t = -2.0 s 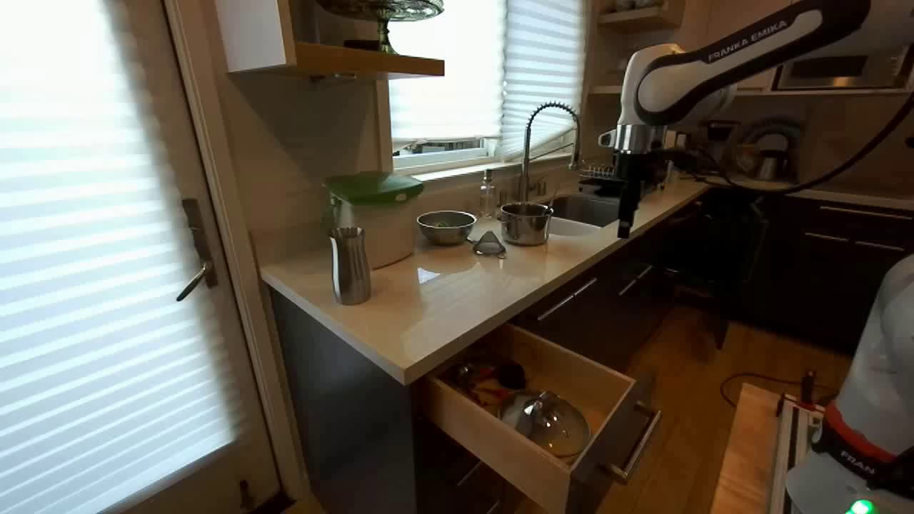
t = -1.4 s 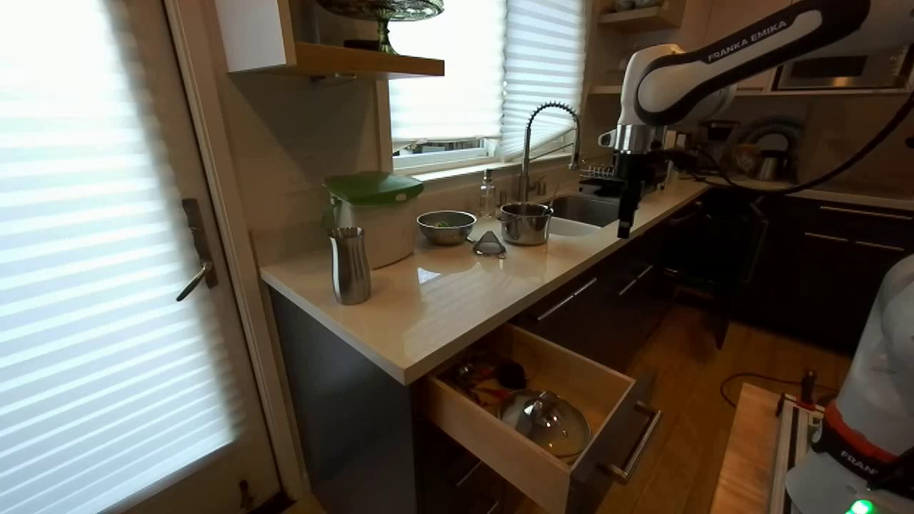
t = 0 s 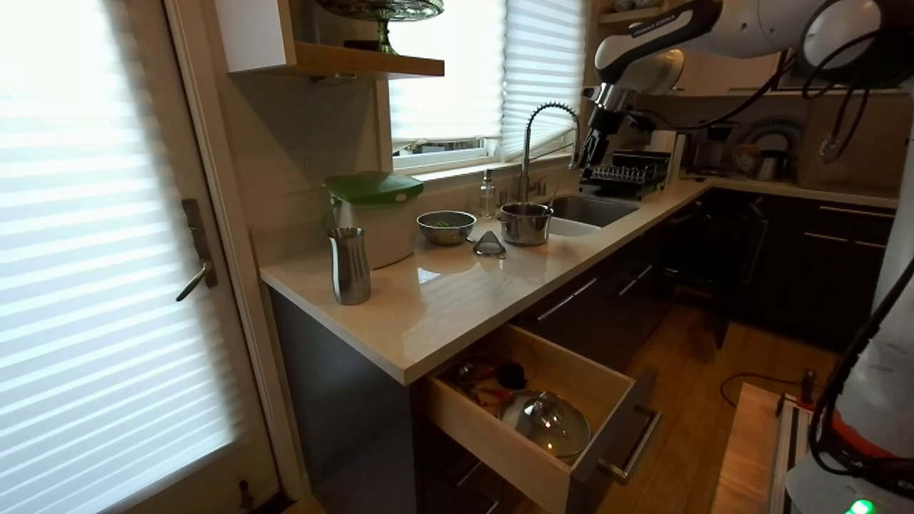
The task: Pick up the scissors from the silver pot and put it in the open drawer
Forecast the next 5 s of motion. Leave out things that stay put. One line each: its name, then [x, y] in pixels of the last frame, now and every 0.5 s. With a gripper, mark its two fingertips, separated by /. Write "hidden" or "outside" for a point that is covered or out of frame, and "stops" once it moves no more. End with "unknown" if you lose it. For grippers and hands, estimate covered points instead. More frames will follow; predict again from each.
red and black scissors: [531, 218] [531, 218] [531, 218] [531, 218] [531, 218] [531, 218] [531, 218] [531, 218] [531, 218] [531, 218] [528, 196]
gripper: [583, 168]/[587, 178] [574, 159]/[578, 171] [573, 151]/[586, 167] [577, 167]/[595, 181] [573, 166]/[592, 180] [565, 171]/[582, 185] [563, 170]/[581, 184] [553, 178]/[571, 192] [550, 187]/[561, 196] [554, 192]/[555, 193] [547, 170]/[548, 171]

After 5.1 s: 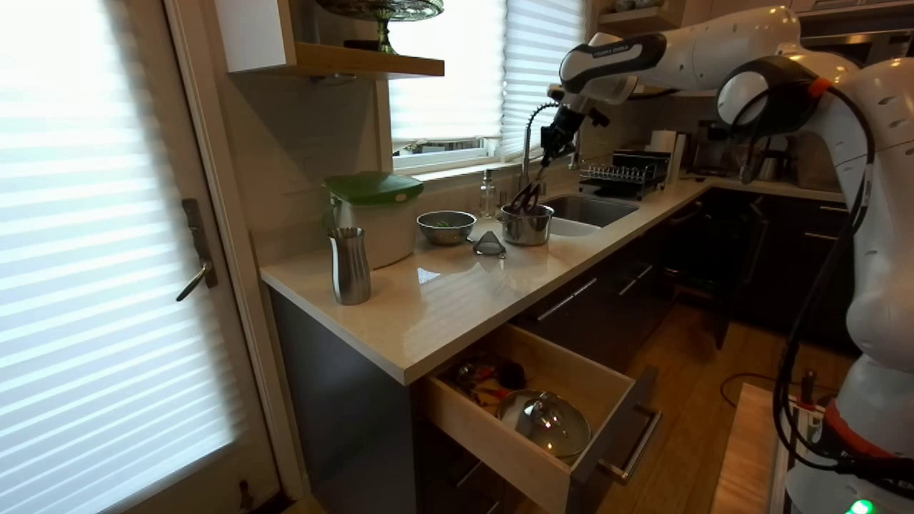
red and black scissors: [527, 193] [566, 206] [605, 220] [628, 230] [599, 252] [566, 291] [558, 323] [549, 347] [543, 381] [551, 377] [573, 381]
gripper: [545, 165]/[546, 166] [560, 139]/[561, 140] [618, 170]/[621, 170] [636, 184]/[639, 184] [613, 200]/[615, 200] [566, 245]/[568, 246] [564, 266]/[567, 266] [550, 298]/[552, 298] [537, 322]/[540, 322] [542, 321]/[545, 320] [557, 326]/[559, 325]

